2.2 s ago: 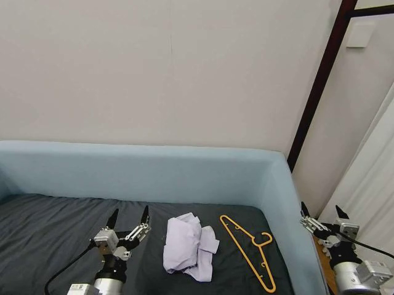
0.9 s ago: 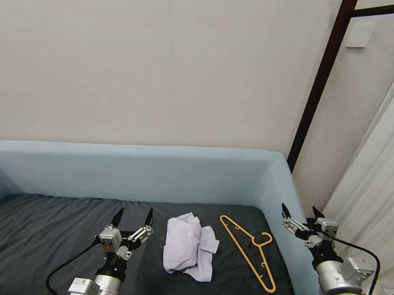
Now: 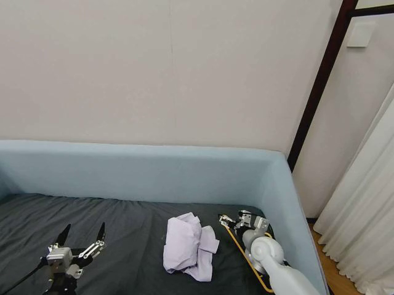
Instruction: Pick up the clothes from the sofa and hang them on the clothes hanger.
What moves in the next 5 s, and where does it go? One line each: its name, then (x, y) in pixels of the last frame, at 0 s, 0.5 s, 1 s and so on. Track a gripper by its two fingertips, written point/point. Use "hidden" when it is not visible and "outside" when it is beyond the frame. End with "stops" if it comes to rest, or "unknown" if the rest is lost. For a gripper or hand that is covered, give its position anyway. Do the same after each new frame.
lavender shirt: (190, 247) (190, 247) (190, 247) (191, 245) (193, 242) (207, 215) (220, 189) (229, 179) (219, 228) (221, 245) (222, 246)
robot's left gripper: (72, 226)/(103, 224) (54, 228)/(88, 225) (54, 228)/(87, 225) (59, 228)/(91, 225) (64, 227)/(96, 224) (70, 225)/(101, 222) (69, 222)/(101, 219) (71, 222)/(103, 218) (68, 223)/(100, 219) (63, 227)/(95, 223) (59, 226)/(91, 222)
robot's right gripper: (240, 218)/(224, 211) (207, 228)/(192, 220) (204, 237)/(193, 232) (198, 229)/(196, 228) (204, 207)/(204, 207) (220, 172)/(220, 172) (242, 120)/(242, 120) (247, 62)/(247, 62) (229, 195)/(229, 195) (256, 233)/(256, 233) (283, 238)/(269, 239)

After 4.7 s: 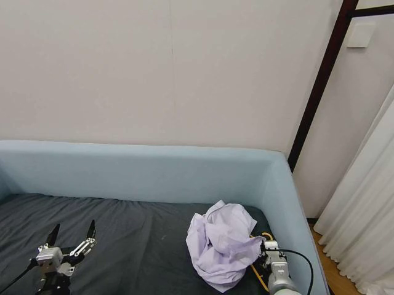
lavender shirt: (222, 245) (222, 246) (222, 246) (222, 246) (222, 245) (220, 241) (213, 209) (193, 170) (178, 185) (190, 251) (196, 251)
robot's left gripper: (59, 226)/(91, 222) (59, 227)/(91, 223) (55, 230)/(88, 225) (56, 232)/(89, 226) (58, 231)/(91, 226) (63, 229)/(95, 224) (68, 228)/(99, 223) (64, 229)/(96, 223) (64, 234)/(95, 227) (77, 233)/(107, 227) (78, 233)/(108, 228)
robot's right gripper: (268, 241)/(264, 241) (263, 225)/(245, 227) (231, 221)/(214, 230) (226, 228)/(215, 236) (227, 228)/(225, 230) (228, 208)/(228, 208) (219, 144)/(219, 144) (197, 78)/(197, 78) (187, 96)/(187, 96) (231, 208)/(230, 209) (261, 205)/(249, 205)

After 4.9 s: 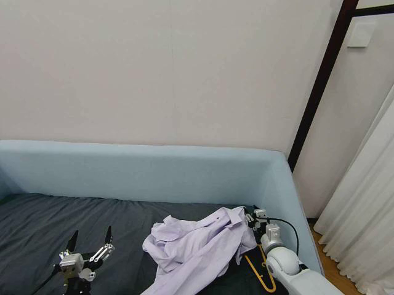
lavender shirt: (196, 250) (196, 252) (196, 253) (196, 253) (196, 253) (197, 253) (196, 249) (192, 239) (188, 229) (187, 222) (188, 220)
robot's left gripper: (78, 233)/(108, 228) (78, 232)/(108, 228) (77, 230)/(106, 226) (71, 232)/(101, 227) (70, 233)/(101, 228) (71, 233)/(102, 228) (70, 233)/(101, 228) (82, 230)/(110, 225) (104, 220)/(126, 215) (146, 218)/(165, 225) (154, 211)/(171, 218)
robot's right gripper: (255, 206)/(246, 207) (264, 224)/(244, 225) (245, 219)/(226, 220) (240, 220)/(224, 220) (240, 225)/(230, 223) (241, 223)/(237, 222) (240, 214)/(240, 214) (221, 167)/(221, 167) (204, 139)/(204, 139) stops

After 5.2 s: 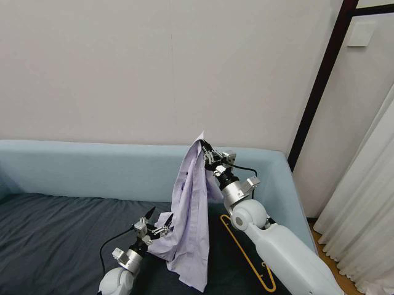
lavender shirt: (188, 221) (189, 219) (189, 218) (189, 216) (187, 204) (184, 179) (182, 196) (178, 203) (165, 186) (163, 214) (162, 238)
robot's left gripper: (156, 209)/(172, 214) (172, 211)/(185, 216) (183, 214)/(186, 215) (165, 208)/(165, 208) (140, 184)/(140, 184) (112, 124)/(112, 124) (118, 143)/(118, 143) (113, 184)/(113, 184) (75, 122)/(75, 122) (94, 194)/(94, 194) (103, 203)/(103, 203)
robot's right gripper: (203, 140)/(202, 140) (205, 139)/(205, 139) (206, 140)/(206, 140) (218, 139)/(218, 139) (227, 135)/(227, 135) (253, 94)/(252, 94) (246, 114)/(246, 114) (221, 144)/(221, 144) (236, 101)/(236, 101) (218, 172)/(218, 172) (218, 186)/(215, 187)

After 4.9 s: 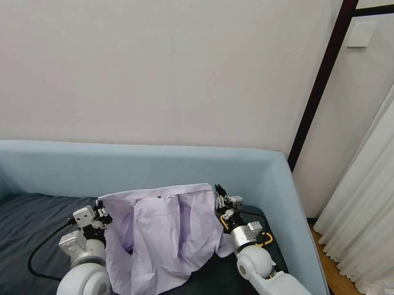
lavender shirt: (162, 236) (165, 253) (165, 253) (165, 253) (164, 253) (164, 253) (164, 253) (164, 253) (164, 253) (164, 252) (163, 250)
orange clothes hanger: (251, 252) (251, 252) (251, 252) (251, 252) (251, 252) (251, 252) (251, 252) (251, 252) (252, 250) (242, 243) (214, 231)
robot's left gripper: (101, 203)/(101, 202) (116, 202)/(116, 202) (116, 200)/(116, 200) (112, 200)/(112, 200) (113, 200)/(113, 200) (112, 200)/(112, 200) (112, 200)/(112, 200) (112, 200)/(113, 200) (112, 200)/(113, 200) (112, 200)/(112, 200) (113, 195)/(114, 195)
robot's right gripper: (219, 186)/(216, 186) (239, 211)/(227, 212) (268, 236)/(248, 237) (268, 247)/(249, 252) (267, 249)/(255, 251) (265, 252)/(262, 253) (264, 249)/(264, 249) (268, 252)/(259, 253) (267, 254)/(262, 254) (262, 227)/(261, 227) (231, 213)/(230, 214)

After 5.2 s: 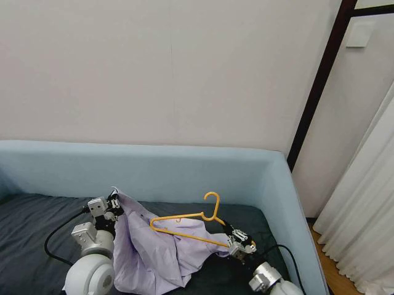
lavender shirt: (163, 249) (163, 249) (162, 246) (160, 242) (159, 243) (157, 245) (156, 247) (148, 232) (155, 221) (158, 217) (158, 220)
orange clothes hanger: (203, 226) (187, 225) (177, 221) (170, 212) (173, 213) (177, 216) (182, 218) (173, 199) (179, 184) (185, 174) (189, 179)
robot's left gripper: (114, 192)/(114, 192) (116, 193)/(116, 192) (119, 194)/(119, 194) (134, 200)/(134, 200) (138, 206)/(138, 206) (137, 203)/(138, 203) (149, 207)/(149, 207) (163, 218)/(163, 218) (165, 214)/(165, 214) (186, 206)/(186, 206) (187, 208)/(188, 208)
robot's right gripper: (225, 222)/(224, 223) (203, 227)/(202, 228) (202, 218)/(201, 219) (191, 214)/(191, 215) (200, 199)/(199, 199) (214, 205)/(213, 205) (202, 215)/(201, 216) (195, 200)/(194, 201) (204, 182)/(203, 182) (208, 172)/(207, 172) (212, 176)/(212, 177)

